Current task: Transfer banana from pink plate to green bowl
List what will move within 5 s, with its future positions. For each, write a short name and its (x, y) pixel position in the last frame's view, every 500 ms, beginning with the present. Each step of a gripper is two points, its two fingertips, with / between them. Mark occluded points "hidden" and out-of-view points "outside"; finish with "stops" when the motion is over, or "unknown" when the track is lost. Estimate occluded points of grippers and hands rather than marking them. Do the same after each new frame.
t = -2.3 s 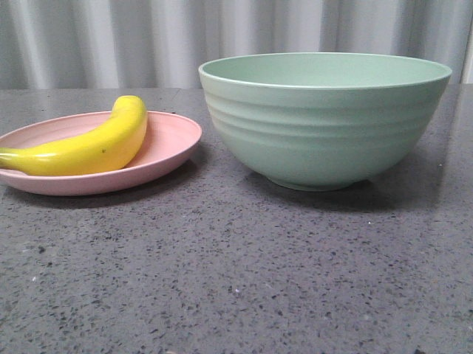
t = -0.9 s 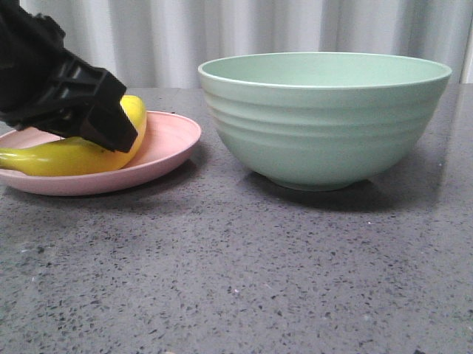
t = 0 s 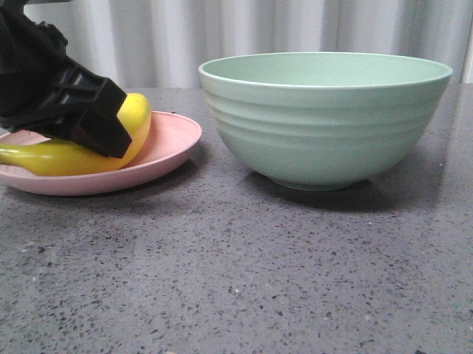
yellow banana: (89, 144) (117, 61) (155, 29) (186, 42) (196, 50) (237, 47) (306, 41) (341, 73) (347, 90) (348, 97) (347, 98)
left gripper: (122, 153)/(98, 131) (164, 59)/(136, 43) (215, 20)/(183, 7) (249, 37)/(213, 21) (259, 48)/(220, 31) outside outside outside outside outside outside
right gripper: outside outside outside (317, 20)/(270, 6) (309, 23)/(268, 10) outside outside (394, 25)/(341, 18) (396, 17)/(345, 6) outside outside

